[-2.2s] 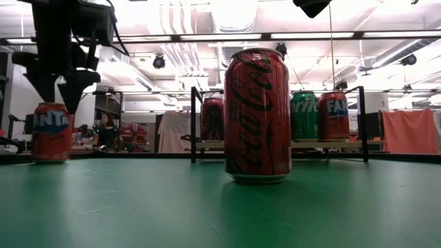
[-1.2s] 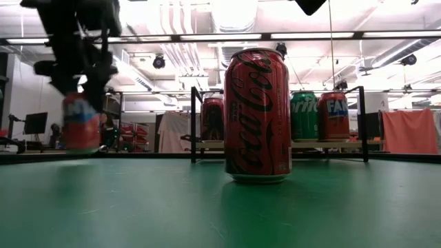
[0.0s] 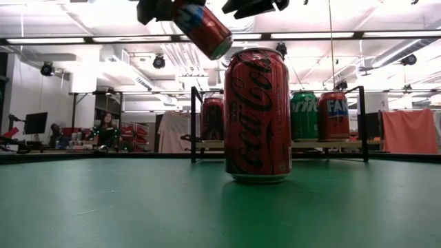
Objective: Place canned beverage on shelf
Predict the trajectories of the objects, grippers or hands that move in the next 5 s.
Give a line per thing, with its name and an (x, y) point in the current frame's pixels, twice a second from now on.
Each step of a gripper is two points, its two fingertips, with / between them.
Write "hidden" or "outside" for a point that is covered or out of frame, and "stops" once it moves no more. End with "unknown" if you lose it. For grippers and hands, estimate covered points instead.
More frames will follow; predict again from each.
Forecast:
orange Fanta can: (202, 28) (214, 17) (234, 15) (251, 14) (262, 7) (264, 5) (261, 7) (235, 27) (213, 43) stops
robot's left gripper: (192, 18)/(201, 3) (202, 7)/outside (221, 0)/outside outside outside outside outside (223, 10)/(236, 5) (211, 33)/(223, 32) (213, 30)/(224, 28) (213, 29)/(224, 27)
robot's right gripper: (226, 12)/(236, 17) (224, 20)/(236, 26) (228, 30)/(237, 32) (255, 43)/(260, 42) (257, 18)/(261, 27) (241, 10)/(244, 20) (240, 11)/(244, 21) (251, 12)/(261, 23) outside (209, 12)/(227, 21) (210, 19)/(223, 25)

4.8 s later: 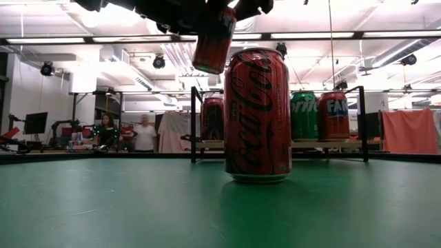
orange Fanta can: (215, 40) (216, 41) (225, 43) (256, 50) (298, 84) (305, 105) (304, 108) (306, 109) (307, 110) hidden hidden
robot's left gripper: (213, 29)/(224, 27) (214, 28)/(225, 26) (210, 23)/(225, 17) (192, 12)/(201, 13) (180, 22)/(182, 21) (171, 38)/(173, 37) stops
robot's right gripper: (209, 18)/(226, 25) (210, 19)/(223, 25) (220, 22)/(231, 27) (251, 35)/(259, 39) (289, 68)/(299, 71) (297, 89)/(308, 90) (295, 94)/(305, 95) (295, 96)/(306, 97) (302, 97)/(312, 98) (304, 106)/(315, 106) (303, 108)/(315, 108)

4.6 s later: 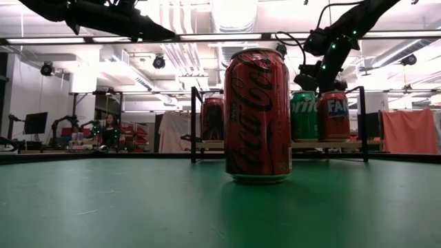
robot's left gripper: (170, 37)/(174, 35) (170, 36)/(174, 35) (172, 36)/(173, 30) (172, 36)/(173, 30) (172, 37)/(173, 28) (175, 32)/(175, 17) (178, 17)/outside (177, 27)/(176, 18) (177, 20)/(176, 14) (178, 19)/(177, 11) (178, 23)/(177, 15)
robot's right gripper: (303, 108)/(314, 108) (303, 108)/(315, 108) (304, 109)/(316, 109) (303, 101)/(317, 102) (296, 78)/(310, 80) (288, 68)/(300, 73) (306, 75)/(315, 78) (325, 88)/(325, 88) (321, 98)/(321, 98) (317, 98)/(317, 98) (313, 90)/(313, 90)

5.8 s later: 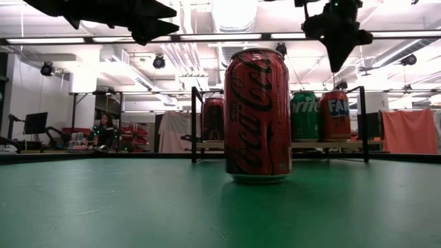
robot's left gripper: (178, 27)/(175, 15) (178, 24)/(175, 11) (178, 25)/(175, 11) (178, 25)/(175, 11) (178, 25)/(176, 12) (179, 21)/(175, 6) outside outside (219, 29)/(213, 2) (228, 34)/(221, 5) (227, 47)/(219, 24)
robot's right gripper: (334, 72)/(334, 72) (348, 90)/(348, 90) (341, 92)/(341, 92) (339, 92)/(339, 92) (341, 97)/(341, 97) (332, 84)/(332, 84) (290, 44)/(290, 44) (296, 47)/(296, 47) (308, 61)/(308, 61) (302, 107)/(302, 107) (297, 96)/(292, 103)

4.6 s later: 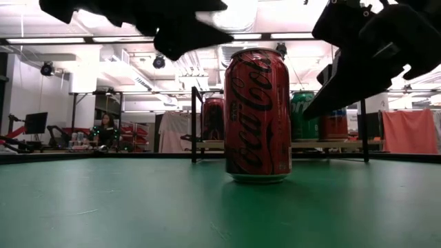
red Coca-Cola Zero can: (258, 116) (258, 116) (258, 116) (259, 103) (261, 90) (262, 86) (256, 98) (247, 92) (240, 82) (233, 68) (233, 69)
robot's left gripper: (229, 35)/(223, 6) (225, 51)/(217, 30) (222, 97)/(215, 87) (228, 94)/(221, 82) (235, 20)/outside (238, 32)/(242, 18) (218, 40)/(223, 25) (220, 48)/(225, 33) (222, 52)/(227, 36) (226, 46)/(234, 27) (227, 47)/(237, 28)
robot's right gripper: (302, 112)/(302, 113) (297, 92)/(291, 104) (273, 109)/(264, 123) (261, 103)/(254, 112) (261, 90)/(262, 88) (260, 82)/(263, 80) (252, 92)/(258, 89) (240, 87)/(250, 85) (232, 73)/(241, 74) (227, 67)/(237, 69) (226, 70)/(237, 71)

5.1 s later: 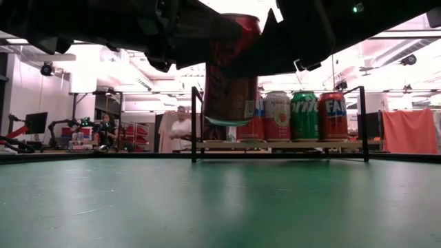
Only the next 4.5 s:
red Coca-Cola Zero can: (233, 70) (232, 70) (229, 68) (220, 79) (220, 85) (218, 101) (214, 105) (214, 107) (218, 114) (218, 115)
robot's left gripper: (228, 47)/(238, 28) (229, 45)/(238, 27) (225, 46)/(236, 30) (216, 57)/(229, 52) (213, 71)/(228, 61) (209, 85)/(226, 76) (205, 91)/(222, 83) (205, 92)/(222, 83) (208, 102)/(226, 93) (206, 102)/(225, 94)
robot's right gripper: (226, 70)/(237, 71) (224, 70)/(235, 73) (226, 68)/(239, 71) (258, 37)/(270, 44) (266, 36)/(281, 43) (260, 54)/(278, 56) (259, 55)/(277, 57) (253, 46)/(270, 49) (249, 40)/(265, 45) (249, 41)/(265, 45)

